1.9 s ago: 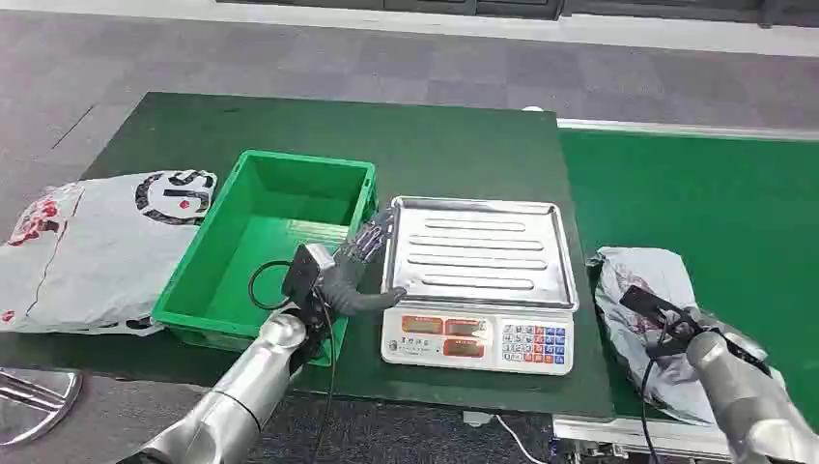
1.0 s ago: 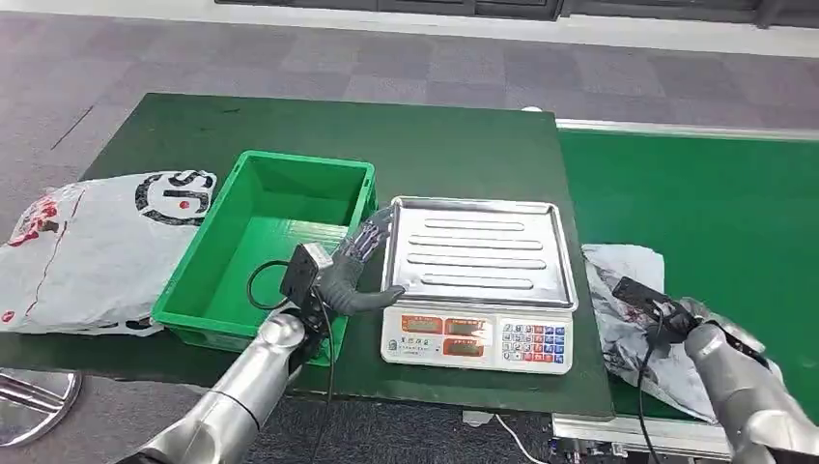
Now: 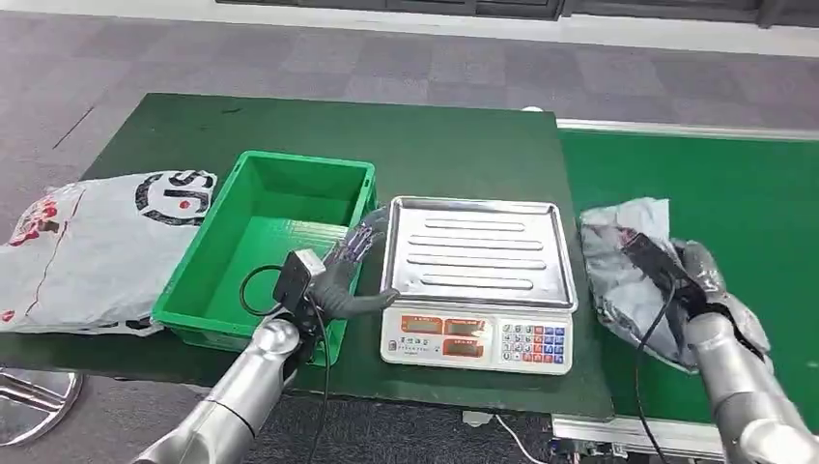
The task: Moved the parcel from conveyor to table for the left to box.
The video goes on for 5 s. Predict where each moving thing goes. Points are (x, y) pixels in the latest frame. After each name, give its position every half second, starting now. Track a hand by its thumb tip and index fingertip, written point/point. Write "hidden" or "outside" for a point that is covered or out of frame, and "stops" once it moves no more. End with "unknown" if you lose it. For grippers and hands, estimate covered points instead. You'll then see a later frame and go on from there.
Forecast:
crumpled grey parcel with dark red print: (644, 282) (673, 230) (647, 182) (502, 219) (469, 251) (466, 257) stops
left robot hand: (397, 294)/(386, 210) (400, 294)/(389, 210) (405, 293)/(394, 209) (424, 295)/(414, 211) (432, 296)/(424, 209) (428, 294)/(420, 208) (422, 294)/(413, 208) (417, 294)/(408, 209) (418, 293)/(408, 208) (429, 261)/(408, 175) (440, 242)/(412, 160)
right robot hand: (657, 272)/(668, 246) (713, 256)/(738, 234) (707, 214)/(729, 189) (518, 211)/(532, 176) (470, 241)/(481, 212) (465, 236)/(469, 181) (512, 204)/(535, 128) (575, 180)/(622, 96) (612, 196)/(679, 123) (593, 234)/(669, 178) (560, 257)/(632, 208)

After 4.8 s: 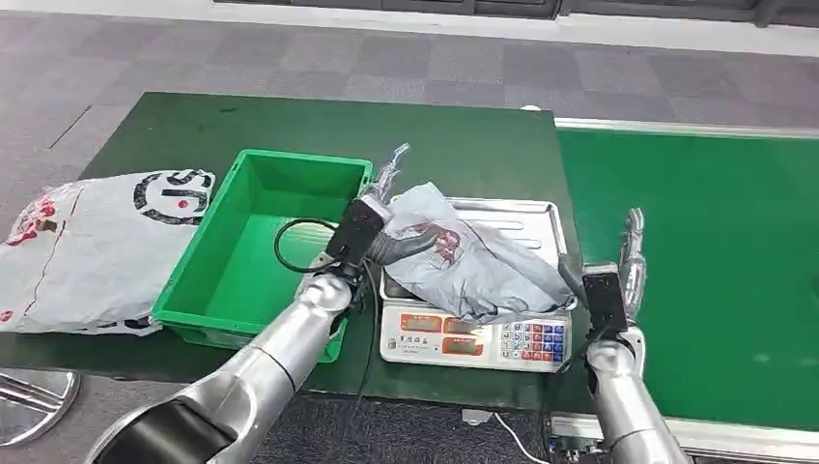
crumpled grey parcel with dark red print: (466, 258) (466, 263) (467, 268) (467, 273) (471, 278) (471, 277) (466, 244) (412, 182) (284, 124) (220, 203) (231, 214)
long grey parcel with red stripe: hidden hidden hidden (811, 297) (807, 304) (803, 310) (798, 315) (794, 321) (790, 327) (787, 337) (785, 345)
left robot hand: (439, 233)/(407, 146) (441, 254)/(419, 180) (443, 274)/(431, 214) (445, 295)/(443, 249) (443, 294)/(439, 250) (443, 280)/(433, 239) (435, 239)/(419, 203) (375, 190)/(358, 157) (265, 141)/(241, 113) (232, 207)/(205, 185) (241, 213)/(215, 188)
right robot hand: (563, 259)/(636, 210) (556, 254)/(627, 206) (549, 250)/(617, 201) (541, 245)/(608, 196) (541, 246)/(606, 198) (539, 251)/(603, 202) (537, 257)/(601, 207) (542, 260)/(607, 212) (553, 267)/(619, 222) (561, 269)/(632, 208) (635, 245)/(744, 178)

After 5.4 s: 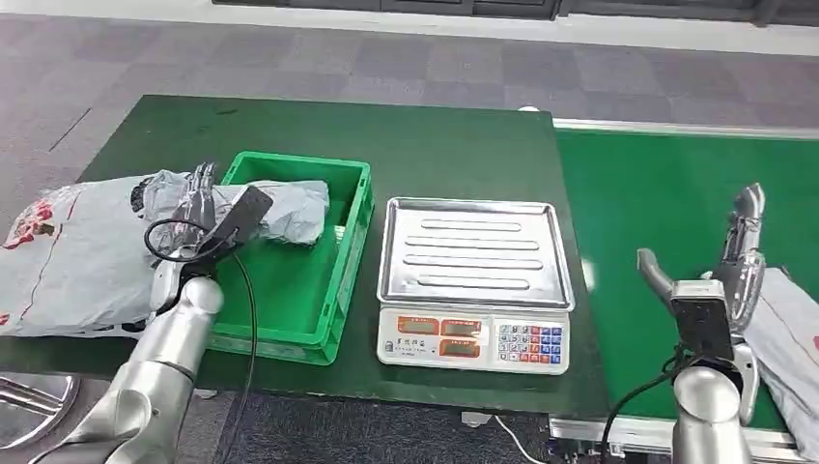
crumpled grey parcel with dark red print: (234, 210) (251, 218) (250, 242) (255, 244) (255, 244) (256, 244) (256, 244) (255, 244) stops
long grey parcel with red stripe: (783, 349) (776, 353) (765, 355) (756, 356) (749, 357) (733, 333) (722, 278) (738, 178) (671, 147) (608, 149) (533, 168)
left robot hand: (246, 215)/(210, 164) (266, 204)/(205, 142) (333, 249)/(317, 168) (322, 249)/(335, 172) (337, 242)/(331, 179) (339, 233)/(316, 176) (328, 229)/(298, 174) (324, 233)/(289, 176) (333, 236)/(293, 177) stops
right robot hand: (642, 251)/(756, 186) (649, 249)/(756, 187) (701, 282)/(783, 242) (750, 356)/(793, 336) (749, 378)/(787, 355) (734, 362)/(767, 340) (728, 317)/(759, 298) (743, 257)/(782, 242) (679, 233)/(733, 231) (635, 224)/(681, 214) (579, 216)/(606, 192)

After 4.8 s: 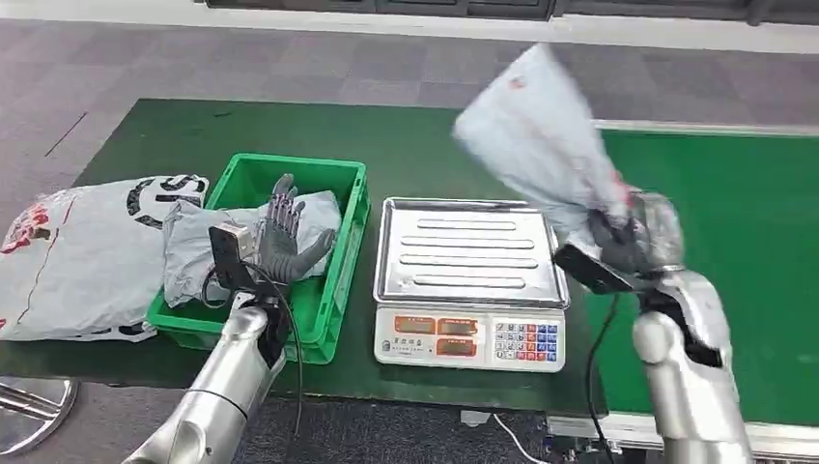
long grey parcel with red stripe: (548, 156) (511, 186) (474, 216) (453, 235) (456, 239) (457, 241) (459, 241) (458, 241) (458, 241) (462, 245) (466, 252)
left robot hand: (331, 232)/(289, 176) (340, 233)/(298, 176) (348, 233)/(306, 177) (353, 234)/(310, 177) (351, 234)/(308, 178) (351, 235)/(307, 178) (396, 238)/(366, 170) (404, 208)/(372, 137) (400, 235)/(384, 174) (402, 252)/(396, 205) (402, 260)/(396, 223)
right robot hand: (596, 217)/(628, 197) (554, 216)/(574, 183) (512, 216)/(519, 169) (493, 216)/(497, 152) (511, 217)/(522, 131) (518, 218)/(532, 123) (505, 223)/(547, 120) (523, 212)/(569, 115) (522, 205)/(570, 107) (512, 204)/(559, 105) (501, 209)/(549, 109)

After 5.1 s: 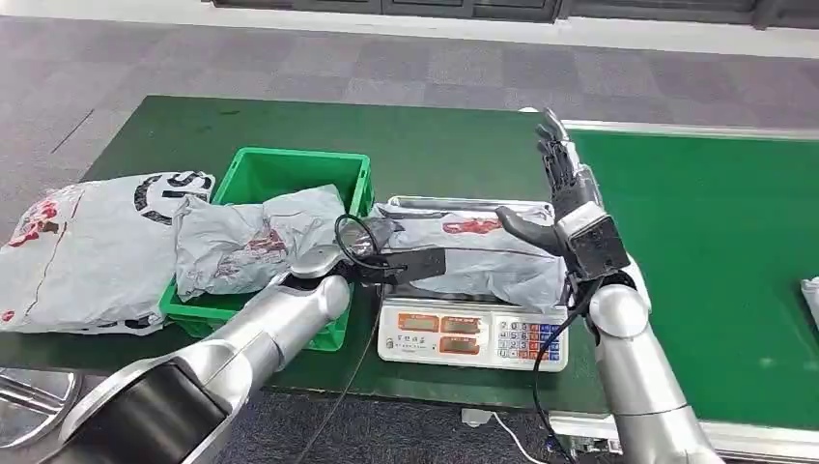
long grey parcel with red stripe: (467, 254) (456, 215) (410, 142) (339, 153) (269, 163) (242, 168) stops
plump light grey parcel: (813, 301) (809, 313) (805, 324) (801, 333) (797, 341) (794, 348) (792, 353) (789, 357) (783, 359) (774, 361) (764, 361)
left robot hand: (402, 261)/(395, 226) (383, 231)/(372, 201) (333, 186)/(300, 158) (289, 190)/(246, 152) (245, 193)/(191, 146) (234, 196)/(175, 139) (243, 199)/(186, 132) (272, 212)/(219, 139) (336, 248)/(296, 180) (339, 246)/(301, 182) (344, 240)/(305, 182)
right robot hand: (499, 210)/(548, 110) (504, 207)/(555, 108) (513, 211)/(566, 112) (518, 221)/(573, 123) (523, 232)/(579, 134) (556, 223)/(628, 133) (608, 203)/(704, 123) (673, 208)/(777, 153) (753, 299)/(813, 289) (769, 345)/(810, 332) (767, 362)/(806, 344)

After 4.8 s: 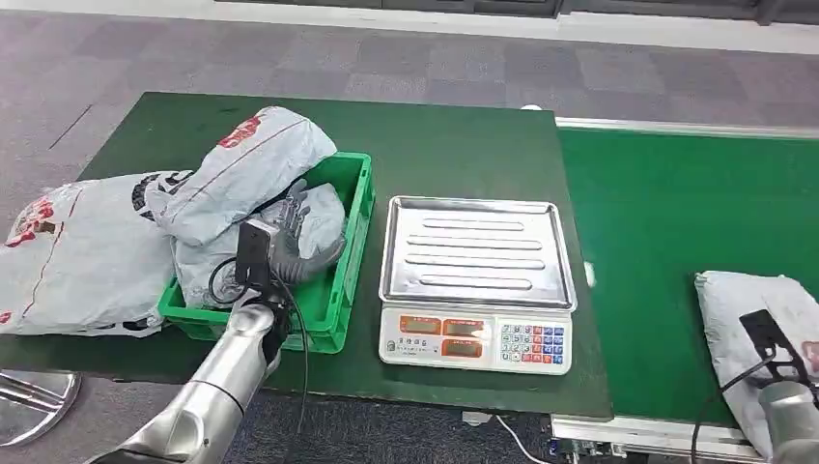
plump light grey parcel: (768, 361) (759, 361) (750, 360) (733, 355) (715, 346) (720, 313) (738, 272) (703, 214) (478, 195) (438, 257) (430, 259)
right robot hand: (768, 363)/(807, 345) (765, 362)/(803, 344) (763, 360)/(797, 342) (744, 358)/(777, 337) (734, 348)/(760, 330) (745, 308)/(776, 286) (764, 266)/(798, 238) (724, 218)/(751, 190) (503, 174)/(517, 147) (445, 237)/(445, 197) (433, 237)/(429, 182)

